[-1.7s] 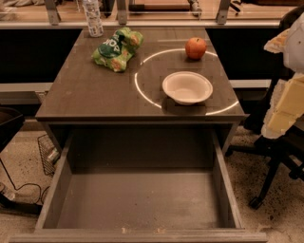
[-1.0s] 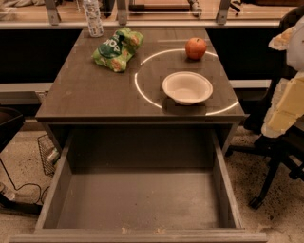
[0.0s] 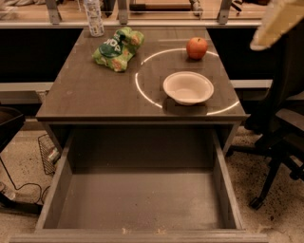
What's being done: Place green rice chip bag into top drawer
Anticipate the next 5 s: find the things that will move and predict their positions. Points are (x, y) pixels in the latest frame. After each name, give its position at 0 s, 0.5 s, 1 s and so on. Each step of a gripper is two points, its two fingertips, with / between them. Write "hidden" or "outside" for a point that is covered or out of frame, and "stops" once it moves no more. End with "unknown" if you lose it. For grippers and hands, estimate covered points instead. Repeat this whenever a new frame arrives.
robot gripper: (266, 0)/(255, 47) (245, 0)/(240, 17) outside outside outside (127, 0)/(140, 11) (122, 0)/(139, 17) (120, 0)/(141, 20) (118, 0)/(144, 20) (115, 0)/(149, 16) (106, 0)/(151, 14)

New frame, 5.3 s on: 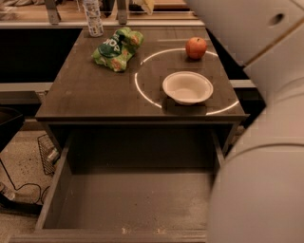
robot gripper: (98, 0)/(150, 14) (83, 4)/(148, 17) (81, 11)/(145, 25) (87, 16)/(148, 33) (99, 23)/(154, 42) (108, 27)/(158, 50) (112, 25)/(157, 55) (104, 26)/(148, 56) (96, 27)/(140, 57) (100, 36)/(134, 57) (103, 40)/(129, 55)

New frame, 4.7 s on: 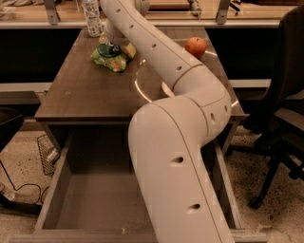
green rice chip bag: (116, 50) (113, 50) (111, 50) (107, 48) (99, 42) (88, 37) (73, 36) (62, 37) hidden (118, 70) (132, 86)
robot gripper: (101, 39)/(133, 57) (103, 40)/(128, 54) (106, 41)/(123, 52) (105, 40)/(118, 48) (98, 33)/(111, 41) (88, 26)/(103, 35) (76, 23)/(91, 33) (70, 23)/(85, 34) (81, 28)/(93, 40) (116, 53)/(124, 66) (140, 76)/(146, 90)

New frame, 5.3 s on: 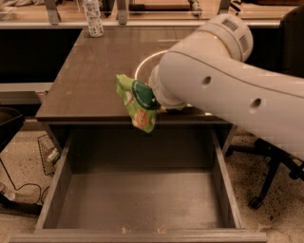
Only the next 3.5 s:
green rice chip bag: (146, 101) (146, 130) (143, 158) (141, 173) (146, 174) (150, 173) (152, 173) (149, 178)
robot gripper: (152, 91)/(157, 106) (153, 118)/(157, 135) (151, 145)/(156, 166) (148, 159)/(154, 180) (152, 163)/(156, 183) (155, 163)/(159, 184) (156, 163)/(160, 183) (152, 155)/(154, 188)

